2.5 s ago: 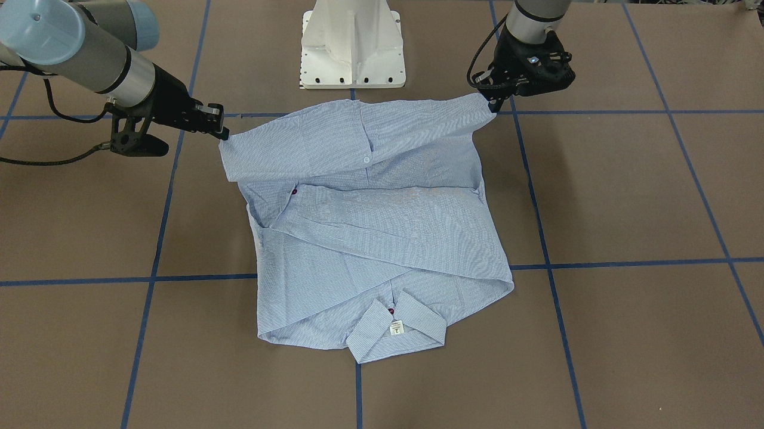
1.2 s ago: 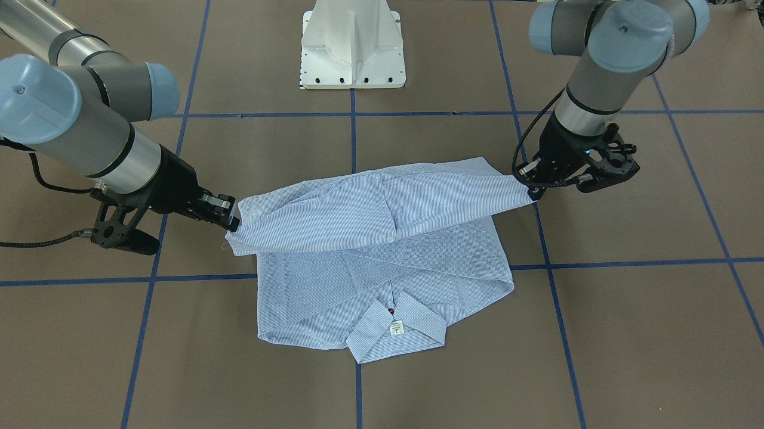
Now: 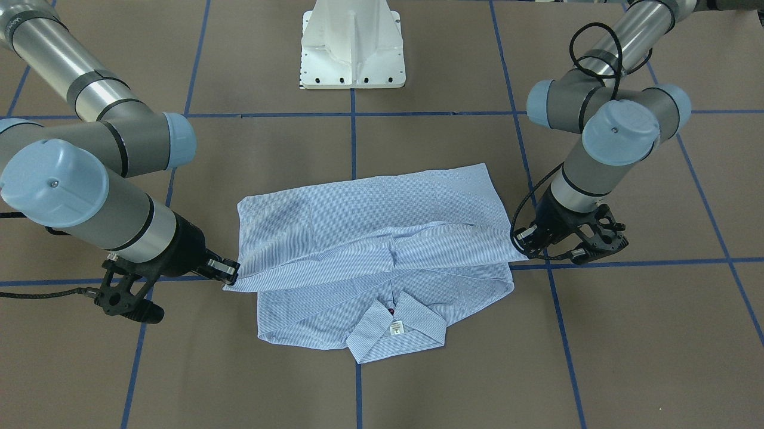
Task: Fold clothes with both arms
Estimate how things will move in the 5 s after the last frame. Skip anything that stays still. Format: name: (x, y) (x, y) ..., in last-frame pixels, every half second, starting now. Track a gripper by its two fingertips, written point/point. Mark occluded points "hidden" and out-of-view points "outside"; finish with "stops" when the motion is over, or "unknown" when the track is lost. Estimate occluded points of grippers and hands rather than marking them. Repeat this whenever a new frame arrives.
light blue striped shirt: (374, 260) (374, 260) (374, 260) (374, 260) (374, 260) (376, 260) (377, 260) (377, 260) (377, 260) (341, 229) (295, 189)
robot's left gripper: (528, 255)/(528, 255) (529, 258)/(529, 258) (527, 258)/(527, 258) (529, 260)/(529, 260) (542, 261)/(529, 265) (557, 254)/(518, 266) (555, 251)/(516, 263) (554, 247)/(514, 258) (558, 248)/(518, 259) (564, 250)/(524, 262) (567, 249)/(527, 261)
robot's right gripper: (234, 279)/(234, 279) (231, 280)/(231, 280) (232, 280)/(232, 280) (232, 283)/(232, 283) (238, 300)/(219, 293) (247, 302)/(204, 290) (251, 243)/(212, 236) (260, 212)/(223, 208) (257, 209)/(241, 208) (243, 190)/(243, 190) (200, 94)/(199, 94)

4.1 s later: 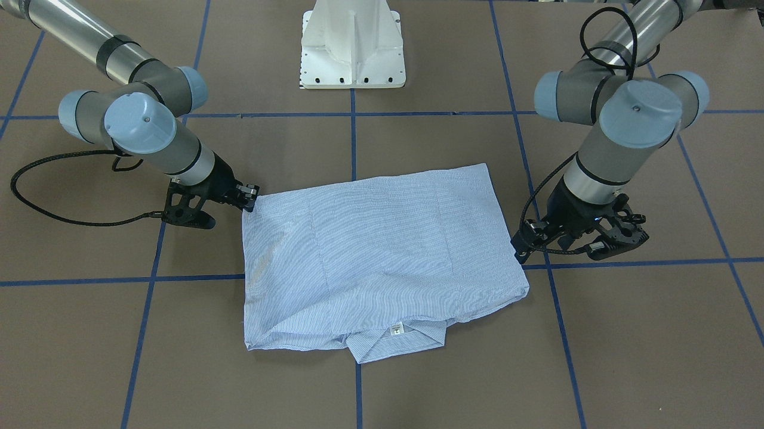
light blue striped shirt: (377, 260) (331, 220) (285, 180) (277, 170) (278, 168) (279, 166) (279, 166) (278, 165) (277, 165) (288, 180) (308, 210)
robot's left gripper: (559, 248)/(519, 260) (565, 250)/(525, 262) (568, 248)/(528, 260) (566, 244)/(525, 255) (510, 190)/(471, 192) (436, 152)/(404, 155) (420, 153)/(392, 156) (423, 152)/(396, 157) (417, 150)/(396, 153) (409, 143)/(408, 143) (418, 229)/(417, 229)
robot's right gripper: (254, 209)/(245, 208) (234, 173)/(233, 173) (199, 74)/(199, 74) (216, 36)/(204, 37) (250, 77)/(216, 86) (248, 108)/(210, 118) (242, 114)/(204, 124) (245, 119)/(207, 129) stops

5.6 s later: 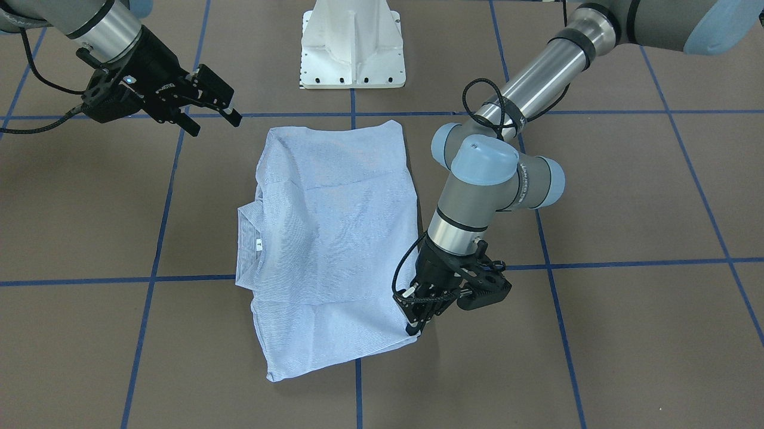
light blue striped shirt: (334, 247) (339, 256) (344, 265) stops
robot's left gripper: (412, 332)/(411, 333) (416, 346)/(409, 347) (461, 328)/(423, 330) (503, 295)/(463, 293) (501, 272)/(460, 270) (488, 262)/(445, 258) (475, 260)/(430, 256) stops
robot's right gripper: (238, 124)/(200, 133) (237, 131)/(199, 139) (257, 160)/(216, 168) (284, 191)/(242, 198) (273, 204)/(231, 213) (272, 193)/(233, 200) (277, 194)/(242, 198) (288, 200)/(262, 203) (291, 199)/(265, 202) (285, 198)/(272, 200) (275, 201)/(275, 201)

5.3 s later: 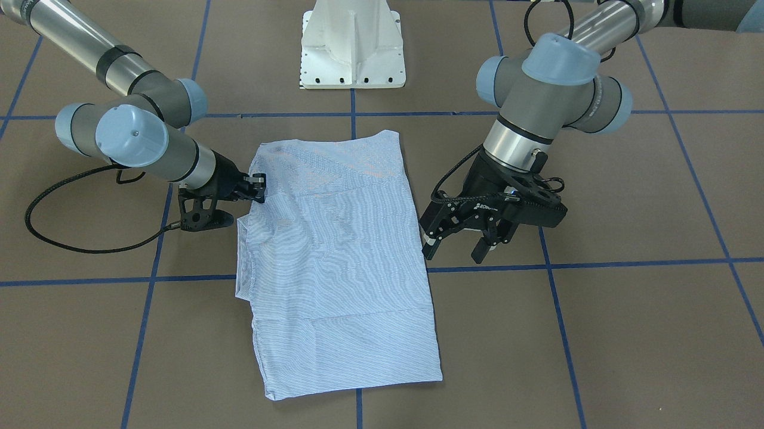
robot's left gripper: (473, 261)/(427, 257) (475, 263)/(429, 259) (441, 217)/(402, 214) (414, 167)/(382, 169) (407, 146)/(376, 149) (399, 137)/(374, 139) (392, 140)/(381, 141) (384, 137)/(384, 137) stops
robot's right gripper: (262, 200)/(262, 200) (269, 198)/(249, 201) (264, 199)/(226, 207) (256, 186)/(217, 194) (258, 176)/(219, 184) (258, 175)/(220, 183) (258, 175)/(219, 183) (277, 170)/(240, 170) (283, 153)/(251, 145) (295, 141)/(262, 127) (301, 150)/(269, 135)

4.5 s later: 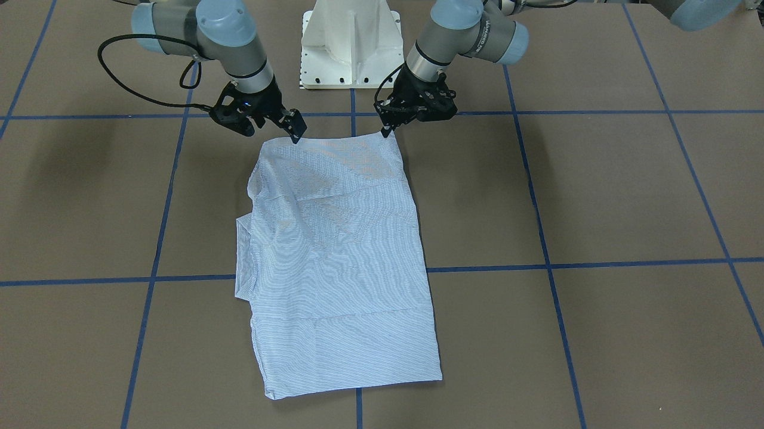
robot's right gripper: (295, 141)/(263, 127) (301, 151)/(269, 136) (293, 158)/(261, 141) (293, 153)/(261, 137) (289, 155)/(264, 141) (282, 154)/(268, 147) (288, 157)/(260, 141) stops

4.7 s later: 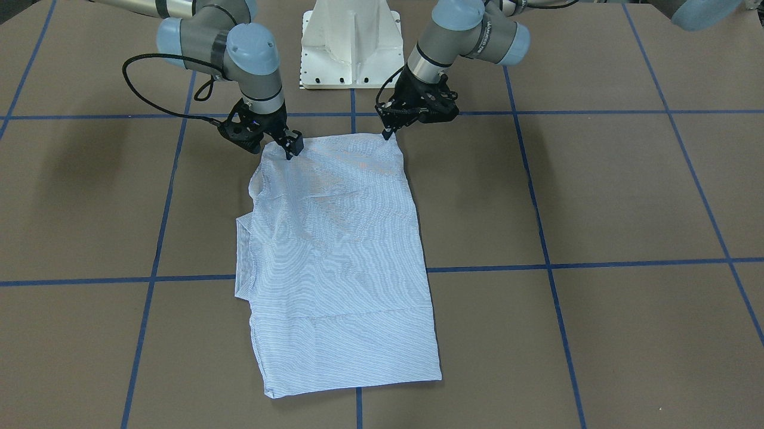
light blue striped shirt: (337, 266) (334, 263) (334, 257) (337, 248) (339, 239) (340, 200) (340, 171) (341, 190) (341, 209) (345, 221) (348, 228)
robot's left gripper: (386, 138)/(385, 139) (386, 139)/(385, 139) (386, 139)/(385, 139) (384, 137)/(383, 137) (380, 109)/(379, 109) (383, 73)/(382, 73) (390, 60)/(389, 60) (387, 94)/(386, 94) (409, 151)/(408, 151) (400, 205)/(399, 205) (405, 220)/(404, 220)
robot's right gripper: (289, 157)/(261, 141) (288, 156)/(264, 143) (279, 153)/(273, 149) (280, 148)/(278, 147) (283, 137)/(281, 136) (287, 87)/(285, 86) (291, 59)/(288, 58) (291, 104)/(288, 103) (291, 168)/(288, 167) (297, 221)/(294, 220) (299, 246)/(296, 245)

